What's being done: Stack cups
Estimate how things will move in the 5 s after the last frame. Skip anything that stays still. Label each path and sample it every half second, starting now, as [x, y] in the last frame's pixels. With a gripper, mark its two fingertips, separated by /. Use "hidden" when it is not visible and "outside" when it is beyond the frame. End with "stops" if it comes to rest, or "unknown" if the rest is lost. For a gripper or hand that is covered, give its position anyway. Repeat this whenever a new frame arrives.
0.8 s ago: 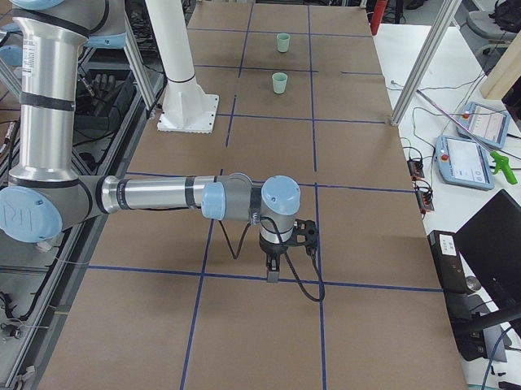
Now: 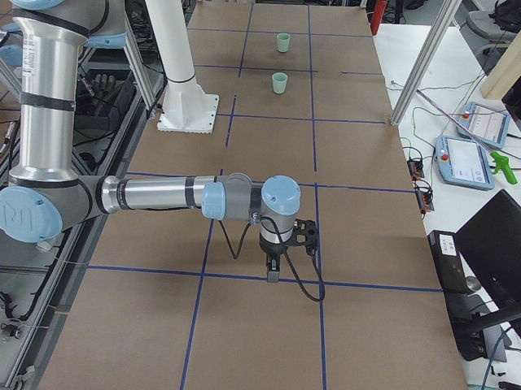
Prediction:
pale green cup: [283, 42] [283, 42] [283, 42] [283, 42] [284, 42] [286, 39] [287, 41] [285, 55] [283, 65] [281, 70] [280, 80]
right gripper: outside outside [287, 25]/[287, 21] [285, 32]/[285, 29] [284, 38]/[284, 34] [285, 34]/[285, 31] [286, 35]/[286, 33] [284, 49]/[284, 47] [282, 59]/[282, 57] [281, 62]/[281, 59] [282, 64]/[282, 58]

